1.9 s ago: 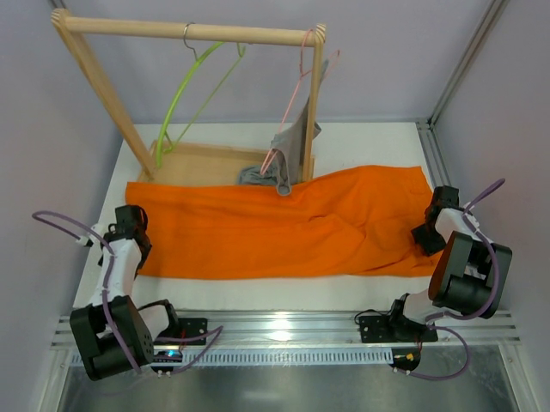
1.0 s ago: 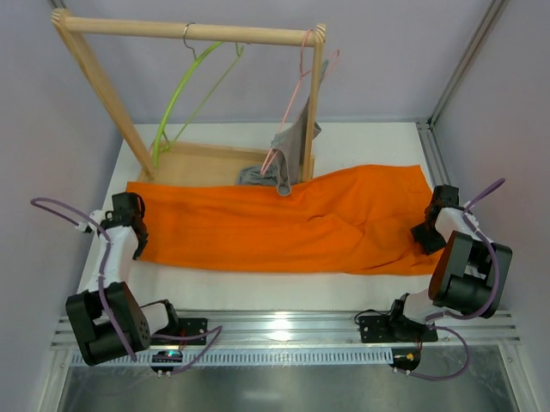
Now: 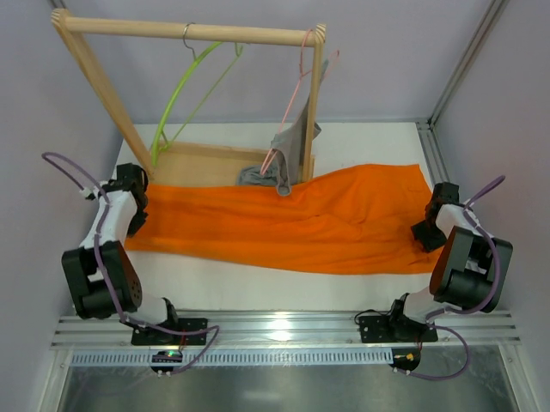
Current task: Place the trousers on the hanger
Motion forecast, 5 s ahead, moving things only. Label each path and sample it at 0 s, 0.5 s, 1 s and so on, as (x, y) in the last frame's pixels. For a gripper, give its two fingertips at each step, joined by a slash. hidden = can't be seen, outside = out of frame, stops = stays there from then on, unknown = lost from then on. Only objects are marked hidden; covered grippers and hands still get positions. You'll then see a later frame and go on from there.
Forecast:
orange trousers: (302, 222) (304, 222) (304, 222) (304, 222) (303, 222) (302, 224) (302, 227) (302, 232) stops
robot's left gripper: (129, 235)/(129, 235) (137, 229)/(142, 225) (125, 226)/(138, 208) (131, 258)/(140, 238) (138, 250)/(142, 237) (135, 245)/(135, 245) (128, 257)/(128, 257) (128, 264)/(132, 256) (131, 279)/(135, 268) (134, 270)/(134, 270) (123, 261)/(123, 261)
robot's right gripper: (418, 240)/(425, 251) (422, 234)/(432, 250) (444, 259)/(450, 272) (439, 260)/(442, 269) (442, 263)/(442, 263) (443, 262)/(443, 262) (449, 261)/(449, 261) (454, 263)/(454, 263) stops

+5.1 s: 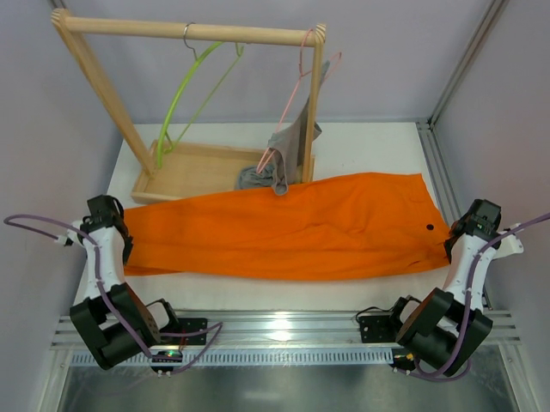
orange trousers: (299, 232) (298, 232) (297, 238) (297, 240) (297, 240) (297, 240) (297, 240) (297, 241) (299, 241) (298, 244) (296, 246)
robot's left gripper: (122, 262)/(122, 262) (112, 260)/(112, 260) (109, 266)/(109, 265) (133, 285)/(135, 270) (140, 291)/(141, 278) (138, 278)/(138, 278) (136, 283)/(138, 270) (137, 274)/(137, 274) (119, 267)/(119, 267) stops
robot's right gripper: (454, 262)/(454, 262) (457, 260)/(457, 260) (466, 258)/(466, 258) (463, 258)/(463, 258) (461, 258)/(461, 258) (461, 258)/(461, 258) (462, 258)/(462, 258) (462, 259)/(462, 259) (465, 257)/(465, 257) stops

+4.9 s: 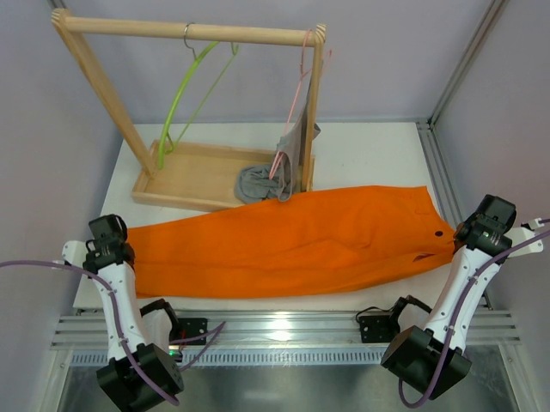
orange trousers: (296, 246) (296, 246) (296, 245) (295, 240) (294, 237) (294, 237) (294, 237) (294, 237) (293, 237) (290, 235) (288, 237)
robot's left gripper: (121, 270)/(121, 270) (123, 283)/(125, 266) (136, 283)/(139, 268) (136, 260)/(140, 245) (123, 268)/(127, 251) (128, 267)/(131, 255) (128, 260)/(130, 252) (128, 255)/(128, 254) (124, 250)/(124, 250) (104, 244)/(104, 244) (90, 258)/(90, 258)
robot's right gripper: (467, 255)/(467, 255) (467, 255)/(467, 255) (462, 256)/(462, 256) (454, 254)/(454, 254) (453, 252)/(453, 252) (453, 251)/(453, 251) (453, 251)/(453, 251) (453, 251)/(453, 251) (453, 251)/(453, 251) (461, 244)/(461, 244) (473, 243)/(473, 243)

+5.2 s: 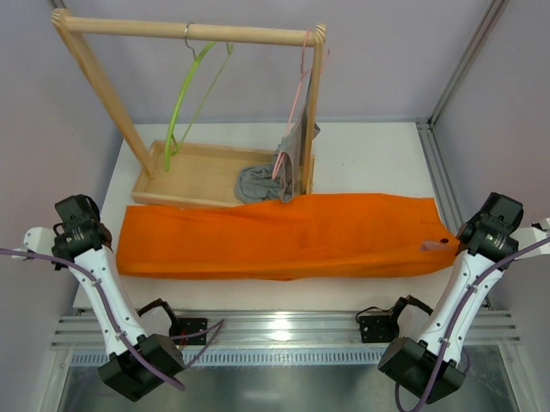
robot's left gripper: (90, 265)/(90, 265) (92, 266)/(92, 266) (106, 252)/(106, 252) (120, 241)/(120, 241) (128, 230)/(128, 230) (132, 225)/(132, 225) (132, 230)/(136, 219) (129, 217)/(137, 201) (183, 229)/(193, 218) (202, 244)/(212, 233) (203, 243)/(215, 231)
robot's right gripper: (478, 257)/(478, 257) (493, 256)/(493, 256) (460, 225)/(460, 225) (455, 231)/(455, 231) (455, 219)/(455, 219) (448, 205)/(448, 205) (434, 194)/(442, 202) (419, 198)/(432, 212) (395, 239)/(402, 246) (363, 266)/(365, 267) (356, 267)/(359, 270)

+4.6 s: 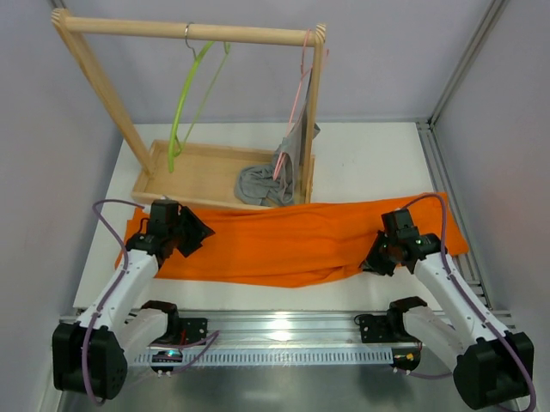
robot's left gripper: (202, 243)/(213, 232) (203, 242)/(215, 231) (202, 233)/(213, 222) (197, 225)/(209, 214) (203, 226)/(213, 217) (209, 223)/(214, 219) (209, 222)/(216, 216) (210, 221)/(217, 214) (218, 216)/(218, 216) (220, 207)/(220, 207) (212, 208)/(218, 203)
robot's right gripper: (360, 267)/(363, 269) (356, 266)/(358, 268) (355, 259)/(359, 263) (357, 256)/(362, 260) (353, 252)/(358, 256) stops

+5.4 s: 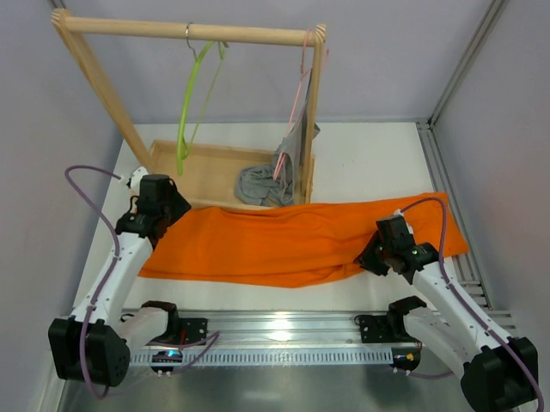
green hanger: (197, 96) (201, 97) (204, 97) (207, 97) (209, 96) (210, 96) (208, 97) (206, 97) (205, 97) stops
robot's left gripper: (172, 214)/(185, 204) (183, 233)/(195, 223) (189, 236)/(200, 225) (192, 238)/(203, 227) (194, 242)/(204, 231) (193, 237)/(203, 227) stops
robot's right gripper: (355, 262)/(360, 265) (357, 264)/(361, 269) (356, 260)/(361, 266) (355, 258)/(360, 264) (359, 264)/(359, 264) (356, 267)/(356, 267) (365, 273)/(365, 273) (359, 273)/(364, 277) (353, 280)/(359, 285) (353, 283)/(353, 283) (351, 286)/(351, 286)

